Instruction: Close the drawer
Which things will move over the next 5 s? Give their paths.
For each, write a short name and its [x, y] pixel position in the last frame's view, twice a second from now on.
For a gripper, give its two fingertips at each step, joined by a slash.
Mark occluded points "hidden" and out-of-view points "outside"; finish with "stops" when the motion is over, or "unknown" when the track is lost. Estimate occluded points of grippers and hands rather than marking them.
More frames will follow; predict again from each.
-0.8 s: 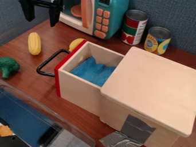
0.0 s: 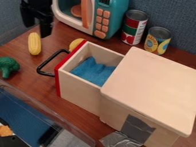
wooden drawer with red front and black handle: [86, 76] [86, 76] [86, 76] [86, 76] [86, 76] [89, 78] [93, 80] [102, 84] [123, 92] [133, 96] [133, 96]
black robot gripper: [29, 27]/[45, 37] [28, 26]/[29, 36] [39, 36]/[30, 46] [46, 48]/[32, 59] [49, 51]/[36, 64] [53, 53]/[40, 66] [58, 56]/[45, 69] [65, 61]/[53, 74] [86, 67]/[75, 80] [97, 71]/[85, 85] [77, 66]/[68, 81]

